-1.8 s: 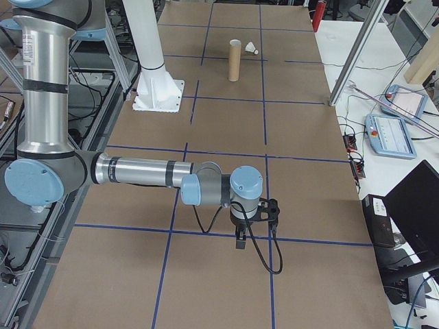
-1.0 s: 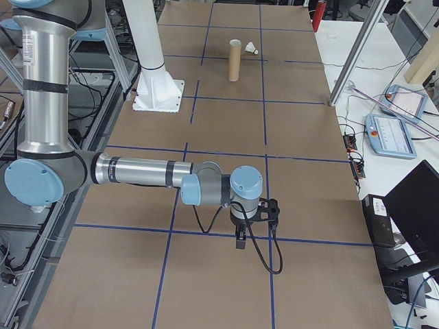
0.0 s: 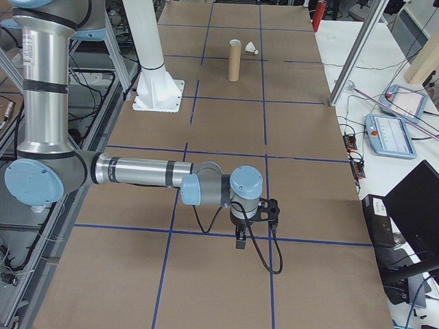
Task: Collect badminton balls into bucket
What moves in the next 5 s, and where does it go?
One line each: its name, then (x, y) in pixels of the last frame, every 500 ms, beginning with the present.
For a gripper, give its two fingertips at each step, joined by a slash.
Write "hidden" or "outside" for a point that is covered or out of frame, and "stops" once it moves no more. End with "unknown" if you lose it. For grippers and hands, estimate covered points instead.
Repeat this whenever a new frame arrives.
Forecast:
white shuttlecock: (252, 48) (252, 48) (252, 48) (252, 48) (252, 48) (252, 48) (252, 48) (252, 48) (251, 46) (248, 41) (246, 35)
right gripper: outside outside (250, 16)/(256, 16) (247, 23)/(253, 24) (247, 31)/(254, 32) (248, 39)/(255, 40) (249, 42)/(255, 42) (249, 43)/(254, 44) (249, 42)/(252, 43) (247, 36)/(250, 38) (246, 30)/(248, 32)

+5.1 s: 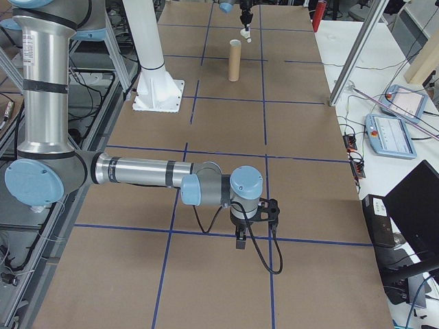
white shuttlecock: (246, 34) (250, 27) (254, 19) (257, 11) (258, 5) (267, 3) (265, 5) (263, 7) (261, 10) (258, 14) (256, 18)
right gripper: (246, 29)/(248, 31) (249, 22)/(251, 23) (253, 14)/(254, 15) (254, 7)/(256, 8) (254, 1)/(256, 2) outside outside (261, 3)/(259, 4) (260, 6)/(257, 7) (257, 10)/(254, 12) (254, 15)/(251, 17)

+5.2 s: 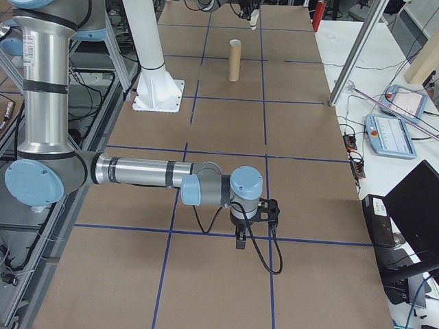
white shuttlecock: (254, 20) (247, 26) (239, 32) (239, 34) (239, 35) (239, 35) (236, 42) stops
right gripper: (253, 16)/(250, 19) (246, 23)/(242, 25) (239, 29)/(235, 31) (239, 30)/(235, 32) (239, 32)/(235, 34) (240, 31)/(235, 34) (242, 29)/(231, 37) (244, 27)/(236, 35) (248, 25)/(246, 30) (254, 21)/(255, 26) (259, 19)/(260, 23)

